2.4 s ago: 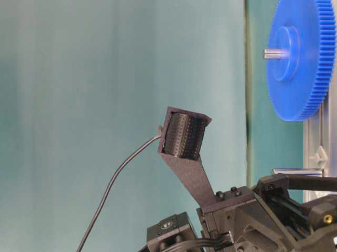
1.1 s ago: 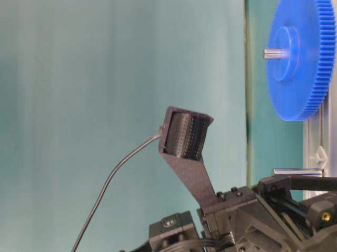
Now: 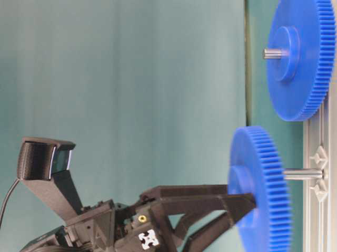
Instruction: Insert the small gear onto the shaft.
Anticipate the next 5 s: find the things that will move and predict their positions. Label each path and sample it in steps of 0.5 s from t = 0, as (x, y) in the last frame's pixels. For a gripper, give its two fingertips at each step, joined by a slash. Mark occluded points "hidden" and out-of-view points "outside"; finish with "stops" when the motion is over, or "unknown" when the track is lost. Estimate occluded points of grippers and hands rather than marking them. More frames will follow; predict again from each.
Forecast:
small blue gear: (260, 197) (229, 190) (229, 184) (258, 180) (273, 177) stops
black robot gripper: (254, 201)/(241, 191) (224, 194)/(213, 183) (225, 189)/(213, 177) (256, 185)/(241, 174) (272, 181)/(255, 170) (272, 178)/(256, 168) (272, 177)/(256, 168) (272, 175)/(256, 168) stops

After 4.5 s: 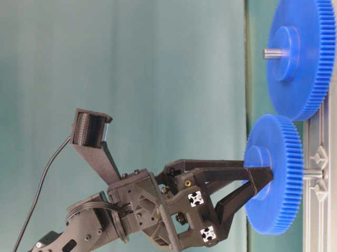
black robot gripper: (272, 174)/(256, 167) (274, 173)/(256, 166) (277, 174)/(254, 165) (276, 175)/(254, 165) (271, 175)/(249, 165) (236, 171)/(218, 163) (210, 169)/(197, 163) (221, 174)/(213, 171) (255, 167)/(242, 163) (234, 176)/(221, 170) (222, 189)/(215, 185)

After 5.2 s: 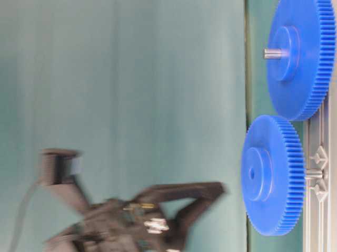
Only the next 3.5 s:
small blue gear: (273, 175) (299, 175) (309, 175) stops
black robot gripper: (224, 188)/(220, 186) (236, 182)/(232, 179) (182, 184)/(178, 181) (205, 199)/(197, 195) (261, 203)/(245, 199) (168, 227)/(163, 214) outside outside

